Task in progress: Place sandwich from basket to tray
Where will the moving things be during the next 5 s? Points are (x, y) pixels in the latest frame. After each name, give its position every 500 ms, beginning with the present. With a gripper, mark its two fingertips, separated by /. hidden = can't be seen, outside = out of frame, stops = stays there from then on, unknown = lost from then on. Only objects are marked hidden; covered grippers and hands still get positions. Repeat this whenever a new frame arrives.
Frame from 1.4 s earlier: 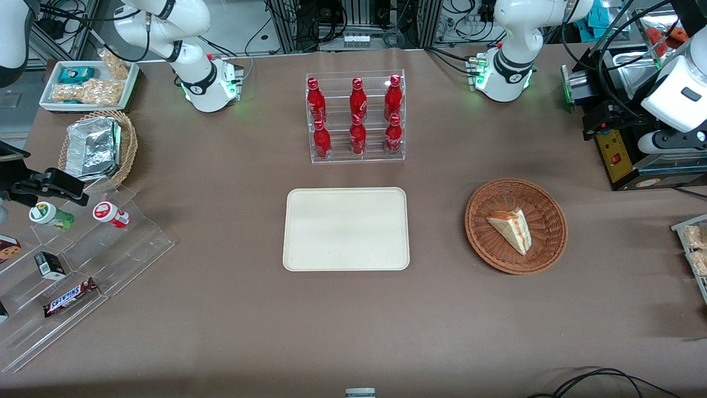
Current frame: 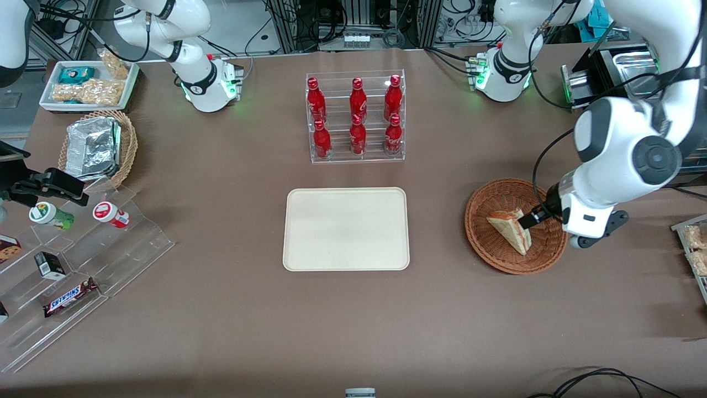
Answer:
triangular sandwich: (511, 230) (511, 230) (511, 230) (511, 230) (512, 232) (507, 233) (475, 232) (408, 231) (353, 229) (348, 224) hidden
gripper: (522, 223)/(549, 205) (512, 230)/(534, 211) (507, 234)/(529, 214) (502, 233)/(524, 214) (509, 233)/(518, 223) (522, 232)/(525, 229) (461, 220)/(465, 218) (374, 215)/(379, 214) (353, 216)/(359, 216) (338, 217)/(356, 217) (347, 232)/(378, 227)

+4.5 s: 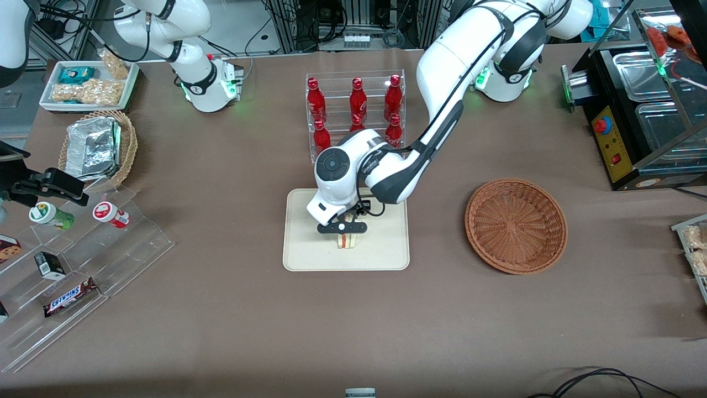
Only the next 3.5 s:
gripper: (339, 217)/(355, 216) (344, 230)/(375, 226) (441, 204)/(481, 202) (553, 165)/(597, 160) (595, 138)/(640, 129) (602, 123)/(648, 112) (601, 124)/(647, 113) (605, 151)/(651, 141)

